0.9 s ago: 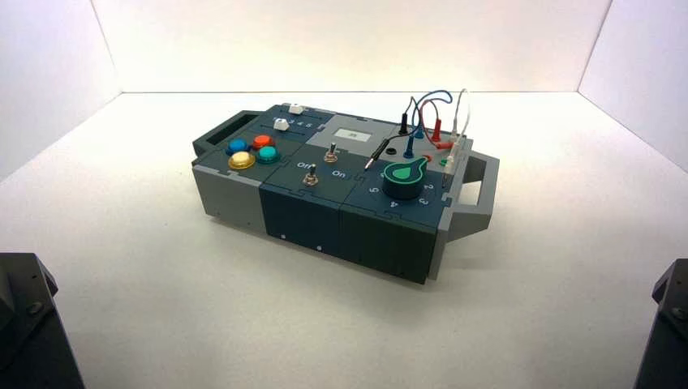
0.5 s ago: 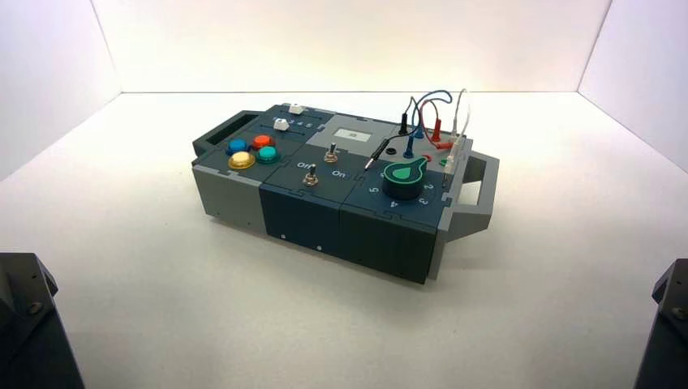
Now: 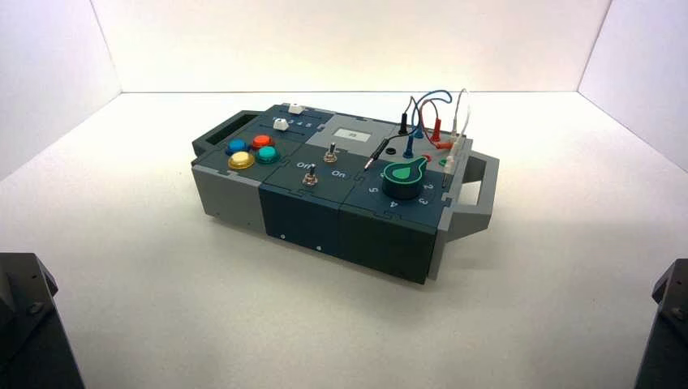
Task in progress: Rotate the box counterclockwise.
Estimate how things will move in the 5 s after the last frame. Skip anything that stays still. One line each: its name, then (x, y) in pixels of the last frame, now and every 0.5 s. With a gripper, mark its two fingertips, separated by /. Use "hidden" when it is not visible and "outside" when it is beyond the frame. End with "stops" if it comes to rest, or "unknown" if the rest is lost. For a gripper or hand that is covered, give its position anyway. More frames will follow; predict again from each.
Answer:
robot's left gripper: outside outside (274, 27)/(275, 27) (320, 60)/(320, 60) (321, 80)/(321, 81) (321, 95)/(321, 95) (318, 99)/(318, 99) (317, 103)/(317, 103) (315, 106)/(315, 106) stops
robot's right gripper: outside (436, 38)/(437, 38) (400, 105)/(401, 106) (373, 200)/(374, 200) (375, 213)/(376, 213) (387, 251)/(388, 251) (384, 257)/(385, 257) (388, 281)/(389, 281) (390, 267)/(390, 267) (405, 254)/(405, 254) (408, 250)/(408, 250)

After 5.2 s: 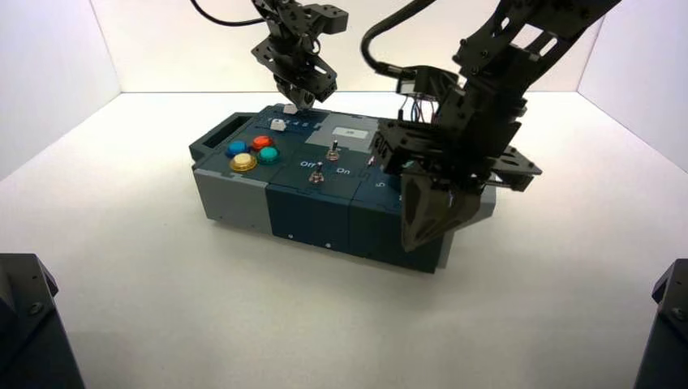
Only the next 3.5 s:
control box with buttons and switches: (343, 184) (339, 178) (334, 175) stops
robot's left gripper: (311, 109)/(311, 109) (306, 112)/(306, 112) (300, 114)/(300, 114) (292, 114)/(292, 114) (290, 117)/(290, 117) (297, 123)/(297, 124) (299, 125)/(299, 125) (297, 118)/(297, 118)
robot's right gripper: (410, 246)/(410, 246) (425, 228)/(426, 228) (428, 218)/(429, 218) (430, 204)/(431, 204) (435, 201)/(436, 201) (438, 187)/(438, 187) (436, 184)/(437, 184) (436, 168)/(437, 168)

